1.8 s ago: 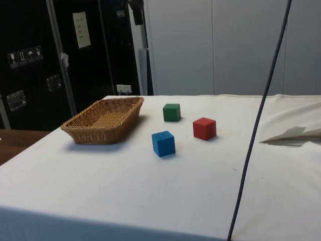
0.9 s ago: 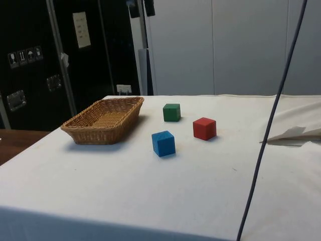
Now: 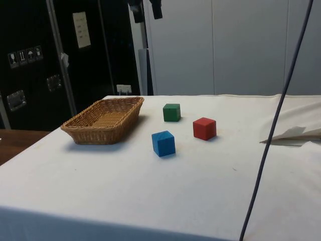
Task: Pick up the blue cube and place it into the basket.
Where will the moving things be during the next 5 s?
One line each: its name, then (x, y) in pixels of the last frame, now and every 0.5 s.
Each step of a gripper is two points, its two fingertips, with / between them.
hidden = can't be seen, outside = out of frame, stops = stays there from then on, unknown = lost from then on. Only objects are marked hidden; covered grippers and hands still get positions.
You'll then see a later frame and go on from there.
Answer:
black robot gripper: (139, 22)/(159, 19) (140, 39)/(161, 32) (140, 48)/(161, 39) (135, 55)/(160, 46) (136, 67)/(162, 59) (137, 82)/(166, 74) (139, 97)/(169, 89) (141, 110)/(171, 101) (141, 118)/(172, 109) (142, 126)/(173, 117) (143, 134)/(175, 125)

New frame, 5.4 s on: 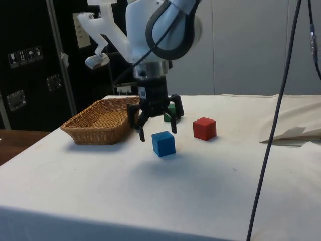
blue cube: (164, 144) (164, 144) (164, 144) (160, 145) (158, 137) (160, 122) (162, 105) (162, 87) (160, 72) (156, 66) (154, 66)
black robot gripper: (143, 141)/(175, 133) (144, 146)/(176, 139) (144, 151)/(177, 144) (151, 153)/(171, 148) (150, 145)/(170, 141) (150, 129)/(172, 125) (152, 113)/(174, 108) (152, 95)/(175, 90) (151, 79)/(171, 74) (149, 73)/(168, 69) (148, 73)/(166, 69)

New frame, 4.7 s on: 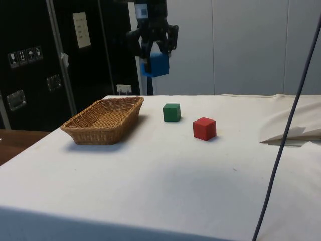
blue cube: (155, 66) (154, 66) (146, 68) (137, 70) (126, 73) (116, 79) (109, 85) (105, 91) (103, 99) (104, 106) (105, 112)
black robot gripper: (148, 73)/(167, 69) (147, 73)/(165, 69) (141, 75)/(157, 70) (132, 77)/(148, 72) (120, 80)/(136, 75) (110, 86)/(126, 80) (103, 92)/(118, 86) (99, 98)/(113, 93) (98, 106)/(111, 101) (99, 113)/(112, 107) (101, 119)/(113, 112)

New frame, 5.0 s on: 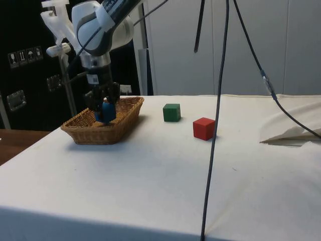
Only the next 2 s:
blue cube: (105, 112) (104, 118) stops
black robot gripper: (101, 119)/(113, 112) (97, 119)/(117, 109) (93, 108)/(114, 99) (89, 96)/(112, 87) (86, 85)/(109, 76)

